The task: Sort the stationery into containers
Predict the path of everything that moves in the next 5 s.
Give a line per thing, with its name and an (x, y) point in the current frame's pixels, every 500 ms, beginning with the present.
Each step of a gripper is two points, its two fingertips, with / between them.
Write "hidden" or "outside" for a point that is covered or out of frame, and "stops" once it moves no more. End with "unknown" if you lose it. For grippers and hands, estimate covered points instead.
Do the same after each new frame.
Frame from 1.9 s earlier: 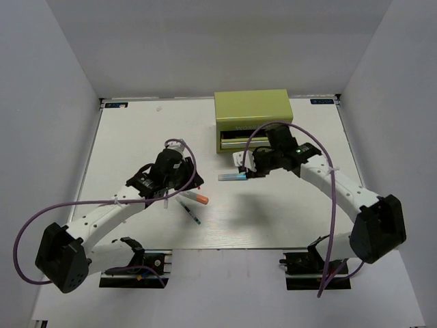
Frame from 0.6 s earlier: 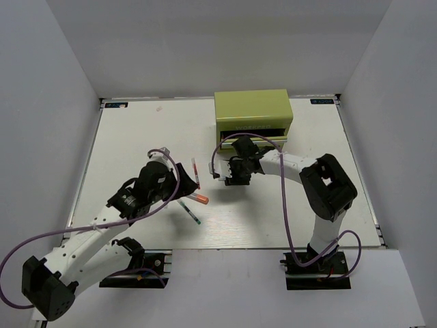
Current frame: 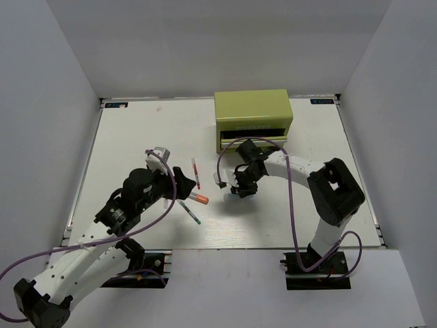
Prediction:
robot's left gripper: (179, 178)/(195, 182) (190, 180)/(204, 191) (193, 182)/(206, 195) (193, 182)/(205, 196) (193, 181)/(206, 196) (194, 181)/(207, 195) (195, 184)/(206, 186) (190, 193)/(201, 182) (189, 199)/(196, 189) (193, 197)/(199, 189) (192, 196)/(196, 192)
robot's right gripper: (240, 196)/(239, 192) (245, 160)/(246, 155) (254, 135)/(255, 130) (253, 133)/(254, 128) (253, 134)/(254, 129) (253, 135)/(254, 128) (253, 130)/(253, 130) (257, 155)/(260, 148) (262, 158)/(267, 150) (267, 160)/(272, 152) (268, 161)/(273, 153)

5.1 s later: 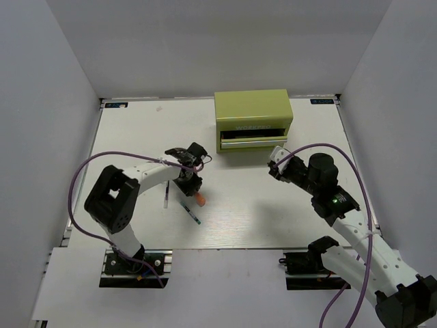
orange highlighter: (195, 193) (208, 159) (233, 124) hidden hidden hidden hidden (241, 136) stops
robot's left gripper: (192, 194)/(196, 190) (207, 155)/(212, 155) (232, 120)/(236, 124) (243, 119)/(245, 124) (245, 126)/(247, 132) (244, 127)/(246, 132) (245, 121)/(253, 138) (225, 118)/(225, 118) (176, 173)/(196, 169) (166, 185)/(185, 177) (164, 189)/(184, 180)
robot's right gripper: (268, 162)/(273, 154) (272, 159)/(279, 151) (277, 158)/(285, 151) (280, 161)/(288, 153) (281, 162)/(290, 155) (282, 163)/(290, 155) (282, 162)/(287, 157) (265, 168)/(265, 168) (247, 139)/(247, 139) (250, 137)/(250, 137) (246, 144)/(246, 144)

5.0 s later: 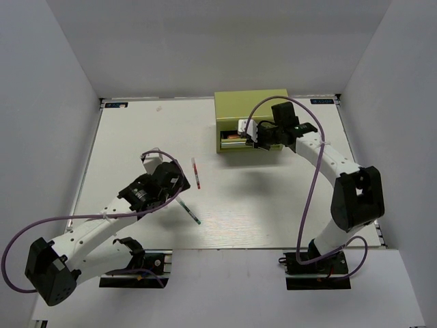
robot's left gripper: (164, 189)/(184, 180) (163, 190)/(183, 181) (164, 191)/(184, 182) (184, 179)/(198, 175) (224, 165)/(227, 163) (230, 154)/(237, 149) (231, 151)/(237, 144) (235, 146)/(239, 140) (236, 143)/(239, 137) (239, 140)/(241, 136) (240, 140)/(241, 137)
robot's right gripper: (246, 144)/(246, 144) (250, 142)/(250, 142) (253, 133)/(253, 133) (253, 150)/(255, 145) (257, 132)/(257, 132) (261, 145)/(270, 136) (267, 116)/(267, 116) (262, 114)/(262, 114) (260, 111)/(260, 111) (259, 109)/(259, 109) (258, 115)/(258, 115)

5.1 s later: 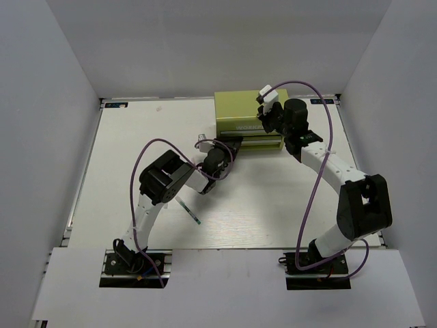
robot's left gripper: (240, 141)/(241, 138) (241, 149)/(242, 146) (240, 158)/(243, 151) (242, 157)/(250, 148) (217, 171)/(229, 164) (176, 184)/(193, 174) (156, 195)/(174, 184) (153, 199)/(172, 188) stops
robot's right gripper: (258, 114)/(258, 114) (258, 114)/(258, 114) (258, 114)/(260, 113) (256, 122)/(262, 116) (258, 130)/(263, 124) (225, 162)/(227, 158) (200, 173)/(203, 167) (195, 174)/(201, 167) (191, 176)/(199, 168) (194, 175)/(196, 173) (197, 177)/(197, 176)

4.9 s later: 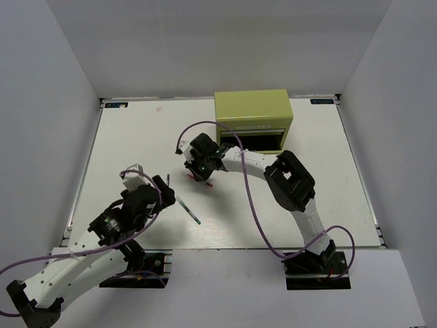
red pen: (198, 180) (216, 140) hidden hidden hidden hidden hidden hidden hidden hidden hidden
purple pen: (167, 191) hidden (167, 191) (167, 191) (167, 191) (167, 191) (168, 191) (170, 190) (180, 178) (207, 141) (231, 138)
robot's left gripper: (152, 199)/(172, 190) (158, 199)/(180, 194) (168, 190)/(190, 189) (163, 189)/(185, 187) (166, 188)/(185, 185) (165, 184)/(179, 181) (167, 186)/(176, 184) (170, 184)/(173, 183) (175, 173)/(175, 173) (207, 130)/(207, 130) (238, 133)/(238, 133)
robot's right gripper: (197, 179)/(197, 178) (214, 141)/(214, 141) (250, 147)/(250, 146) (253, 143)/(253, 141) (251, 144)/(253, 132) (252, 159)/(255, 146) (252, 171)/(256, 159) (252, 177)/(256, 163) (251, 180)/(256, 165) (255, 172)/(255, 172) (259, 174)/(259, 174)

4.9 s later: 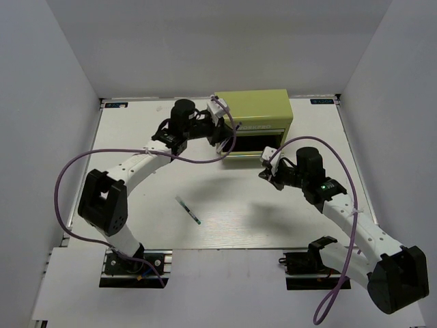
green pen: (188, 210) (188, 210) (188, 210) (188, 210) (188, 210) (188, 210) (188, 210) (188, 210) (203, 206) hidden hidden
robot's left gripper: (233, 131)/(233, 132) (245, 139)/(245, 139) (247, 131)/(249, 136) (246, 125)/(253, 139) (190, 144)/(210, 149) (138, 177)/(157, 168) (131, 185)/(151, 176) (129, 188)/(150, 179) (134, 188)/(154, 180) (152, 185)/(172, 178) (162, 180)/(181, 175)
robot's right gripper: (258, 175)/(258, 175) (259, 173)/(259, 173) (260, 174)/(261, 172) (259, 177)/(261, 172) (239, 187)/(240, 181) (189, 209)/(192, 194) (185, 213)/(187, 205) (183, 209)/(186, 203) (197, 206)/(198, 205) (224, 164)/(224, 163) (244, 145)/(244, 144)

